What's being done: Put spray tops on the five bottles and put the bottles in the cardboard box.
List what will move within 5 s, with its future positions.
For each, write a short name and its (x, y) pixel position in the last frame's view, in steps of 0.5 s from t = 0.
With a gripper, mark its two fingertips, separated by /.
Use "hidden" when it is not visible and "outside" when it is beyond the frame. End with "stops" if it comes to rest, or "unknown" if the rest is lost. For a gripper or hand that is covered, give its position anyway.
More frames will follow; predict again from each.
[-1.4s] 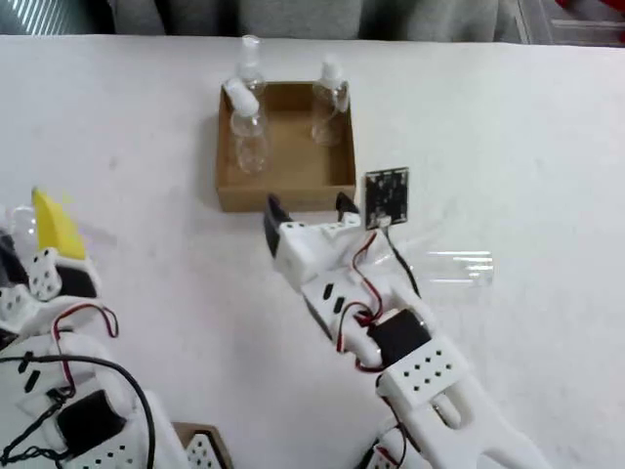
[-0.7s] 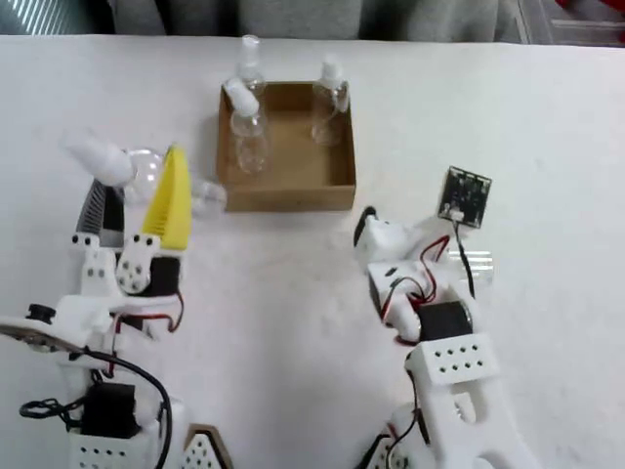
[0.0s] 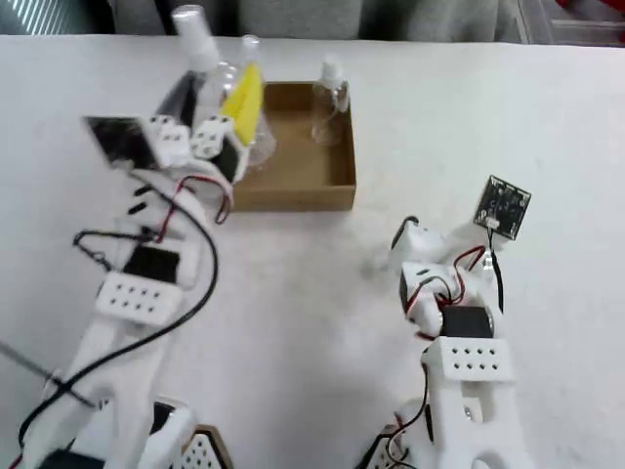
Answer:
clear bottle with spray top: (227, 94) (260, 100) (293, 107) (308, 116) (310, 124) (313, 126) stops
left gripper: (254, 62)/(195, 68) (288, 75)/(237, 75) (323, 89)/(279, 82) (336, 102)/(296, 91) (339, 109)/(299, 98) (343, 110)/(302, 98) (346, 107)/(305, 96) (348, 100)/(307, 90) (348, 104)/(307, 94) (349, 109)/(309, 98) (351, 112)/(307, 102)

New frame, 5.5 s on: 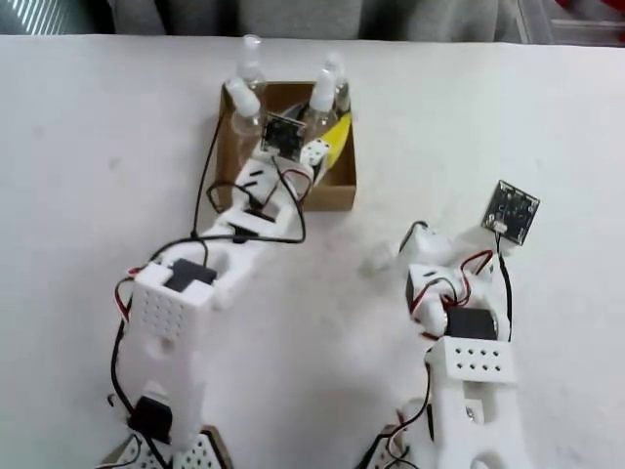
left gripper: (351, 112)/(307, 102) (355, 133)/(297, 111) (352, 130)/(293, 108) (352, 126)/(293, 107) (354, 110)/(292, 90) (357, 89)/(291, 69) (357, 69)/(287, 46) (333, 92)/(252, 64) (300, 184)/(218, 152) (279, 265)/(209, 237) (230, 286)/(202, 272)
right gripper: (422, 223)/(475, 249) (422, 223)/(475, 249) (422, 223)/(475, 249) (422, 223)/(475, 249) (422, 223)/(475, 249) (421, 223)/(475, 248) (421, 223)/(475, 248) (421, 223)/(475, 248) (422, 226)/(475, 250) (440, 238)/(494, 254) (428, 229)/(485, 228)

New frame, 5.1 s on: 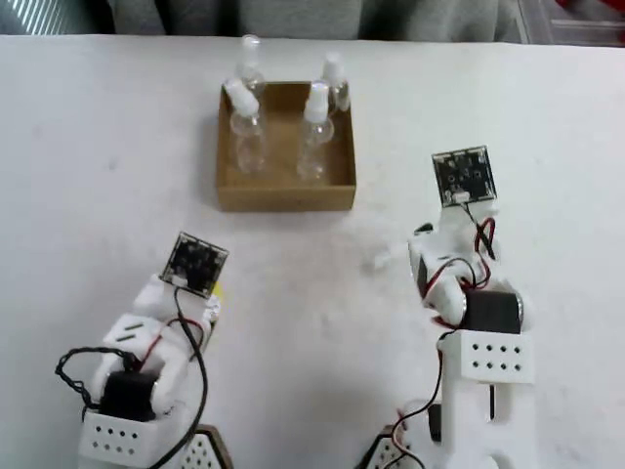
clear bottle without top: (447, 268) (447, 268) (447, 268) (447, 268) (447, 268) (447, 268) (450, 254) stops
white spray top with tube: (412, 248) (412, 248) (412, 248) (412, 248) (412, 248) (412, 248) (415, 247) (424, 223) (411, 229) (400, 266) (345, 291)
right gripper: (426, 227)/(483, 223) (404, 276)/(428, 221) (401, 274)/(410, 221) (400, 268)/(400, 221) (406, 264)/(402, 224) (403, 263)/(398, 228) (398, 261)/(394, 240) (394, 224)/(398, 208) (384, 190)/(408, 188) (377, 234)/(404, 231) (324, 261)/(353, 268)

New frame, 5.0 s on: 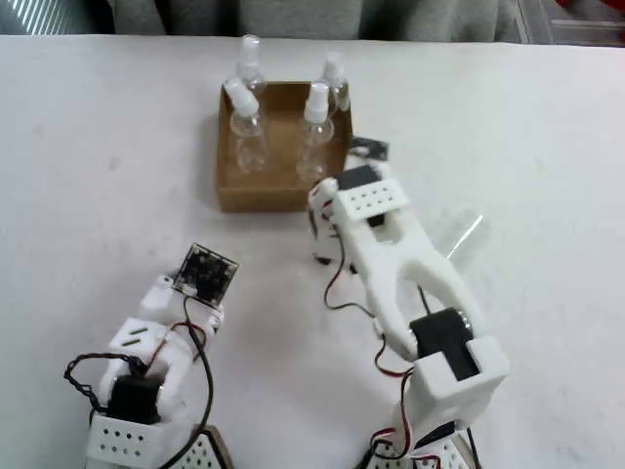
white spray top with tube: (345, 291) (334, 296) (323, 300) (312, 305) (300, 300) (287, 295) (276, 299) (269, 303) stops
left gripper: (220, 301)/(202, 289) (220, 301)/(202, 289) (220, 301)/(202, 289) (220, 301)/(202, 289) (220, 301)/(202, 289) (220, 301)/(202, 289) (220, 301)/(202, 289) (220, 301)/(202, 289) (204, 256)/(192, 253) (221, 235)/(196, 232) (245, 237)/(215, 234)
right gripper: (324, 261)/(353, 268) (315, 265)/(343, 268) (305, 270)/(333, 268) (296, 275)/(322, 269) (285, 266)/(312, 266) (274, 257)/(303, 264) (261, 265)/(292, 266) (258, 264)/(293, 260) (348, 248)/(389, 245) (412, 254)/(452, 258) (427, 261)/(466, 267)

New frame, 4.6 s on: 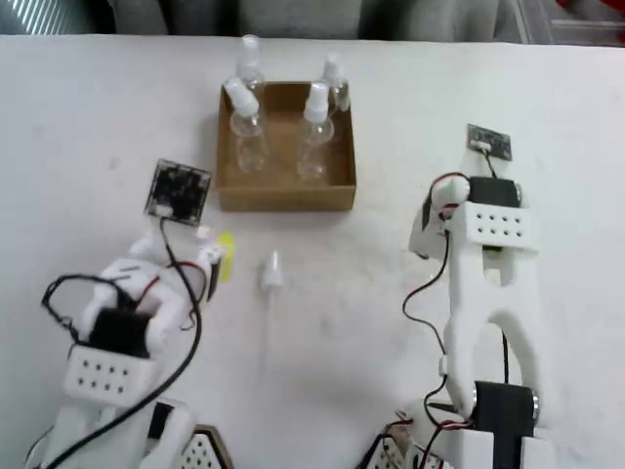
white spray top with tube: (270, 303) (270, 303) (270, 303) (265, 306) (268, 309) (269, 310) (267, 309) (256, 301) (244, 291) (231, 281) (228, 279)
left gripper: (227, 233)/(198, 229) (250, 238)/(220, 236) (274, 244)/(241, 243) (285, 258)/(252, 258) (289, 271)/(258, 268) (291, 276)/(262, 272) (291, 277)/(265, 272) (281, 270)/(255, 265) (268, 260)/(242, 256) (255, 251)/(229, 248) (252, 248)/(227, 245)
right gripper: (423, 256)/(463, 262) (428, 263)/(467, 268) (433, 269)/(471, 275) (431, 274)/(469, 279) (431, 274)/(469, 279) (431, 274)/(469, 279) (431, 274)/(469, 279) (446, 274)/(474, 266) (464, 274)/(482, 250) (483, 274)/(489, 234) (469, 276)/(465, 232)

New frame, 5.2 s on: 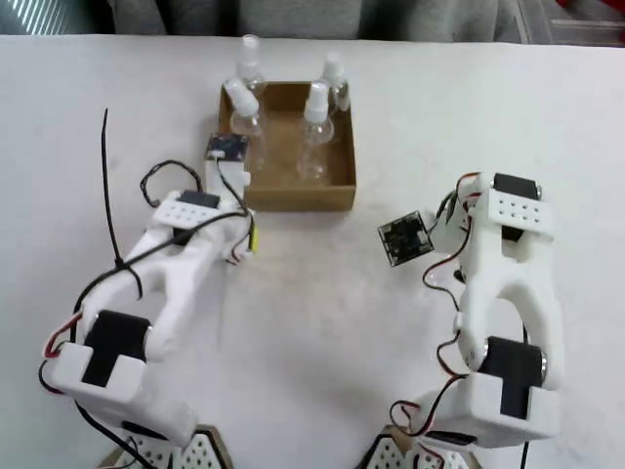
clear bottle without top: (450, 251) (450, 251) (445, 249) (440, 247) (436, 246) (433, 246) (431, 246) (430, 246) (430, 246) hidden hidden
right gripper: (460, 278)/(453, 233) (449, 282)/(441, 231) (434, 272)/(449, 245) (418, 262)/(456, 259) (411, 262)/(455, 262) (408, 261)/(452, 257) (409, 258)/(450, 249) (408, 263)/(448, 249) (405, 268)/(445, 253) (408, 268)/(446, 256) (414, 258)/(452, 249)

